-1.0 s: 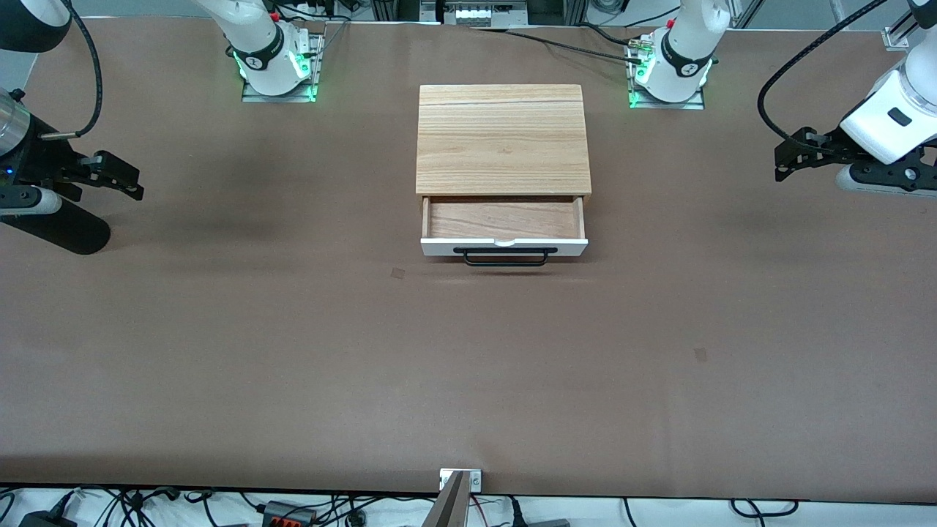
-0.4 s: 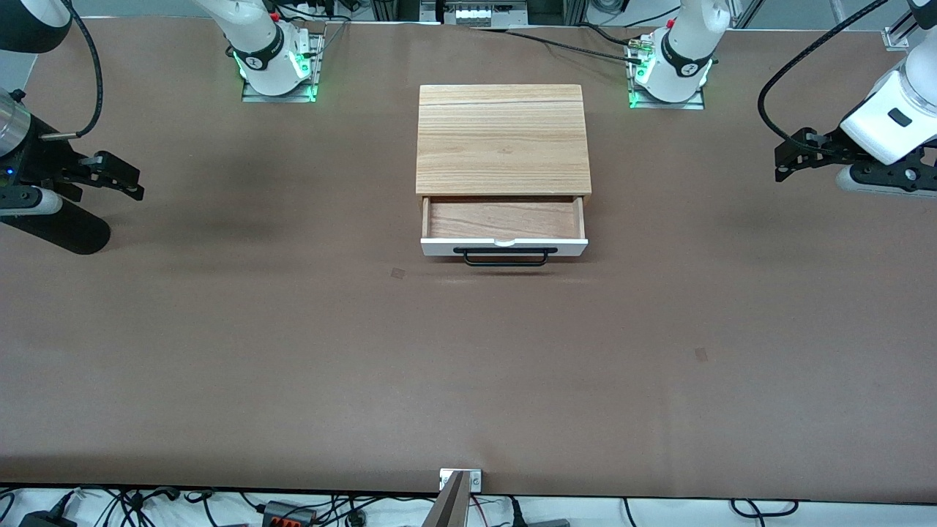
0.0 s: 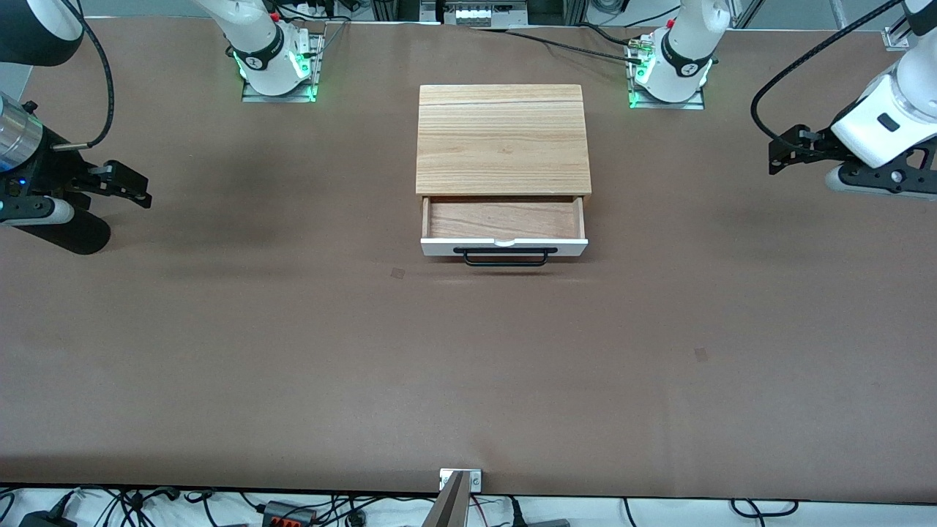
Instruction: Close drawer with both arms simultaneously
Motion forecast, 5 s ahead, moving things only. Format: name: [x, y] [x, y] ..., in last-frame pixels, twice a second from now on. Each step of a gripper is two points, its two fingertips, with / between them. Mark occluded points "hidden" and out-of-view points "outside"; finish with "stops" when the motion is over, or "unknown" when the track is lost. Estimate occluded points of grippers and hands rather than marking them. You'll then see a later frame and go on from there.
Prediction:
white-front drawer with black handle: [504, 228] [504, 228] [504, 228] [504, 228] [504, 228] [504, 228] [504, 224] [504, 215] [504, 207] stops
robot's left gripper: [772, 169]/[832, 176] [705, 212]/[755, 223] [634, 275]/[674, 284] [571, 302]/[607, 308] [543, 279]/[577, 284] [534, 264]/[567, 269] [529, 250]/[562, 254] [526, 233]/[559, 238] [525, 212]/[559, 217] [526, 206]/[559, 212] [536, 216]/[571, 224]
robot's right gripper: [92, 205]/[147, 203] [152, 236]/[203, 229] [236, 259]/[276, 252] [338, 283]/[375, 277] [392, 283]/[428, 275] [409, 275]/[445, 268] [418, 253]/[452, 244] [417, 237]/[451, 228] [417, 219]/[451, 209] [418, 216]/[452, 206] [411, 227]/[445, 218]

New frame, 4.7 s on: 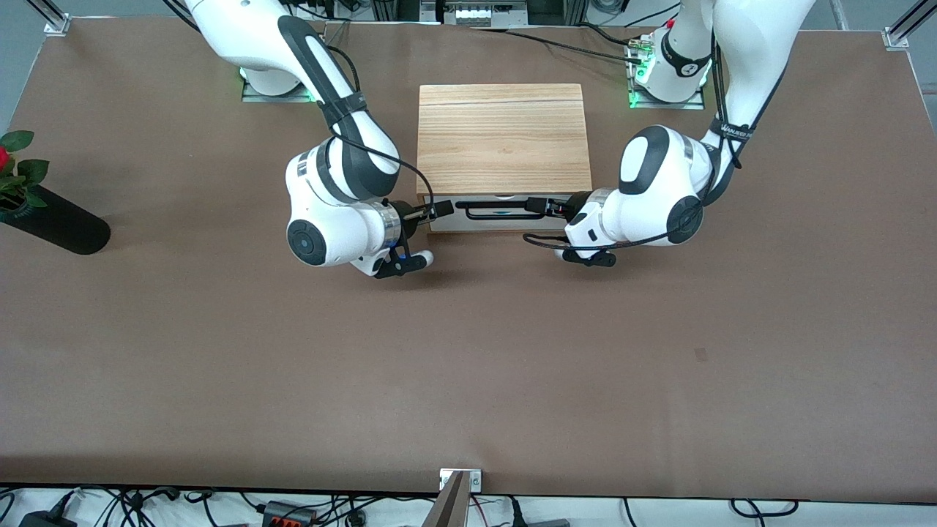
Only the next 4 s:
robot's left gripper: [526, 205]/[559, 212] [567, 230]/[605, 240] [684, 247]/[732, 254] [771, 225]/[827, 222] [801, 193]/[859, 189] [803, 181]/[865, 177] stops
robot's right gripper: [416, 218]/[450, 208] [401, 240]/[435, 231] [344, 271]/[381, 263] [262, 266]/[303, 262] [157, 255]/[198, 259] [101, 245]/[153, 250] [94, 195]/[149, 195] [91, 184]/[148, 183] [86, 191]/[145, 189]

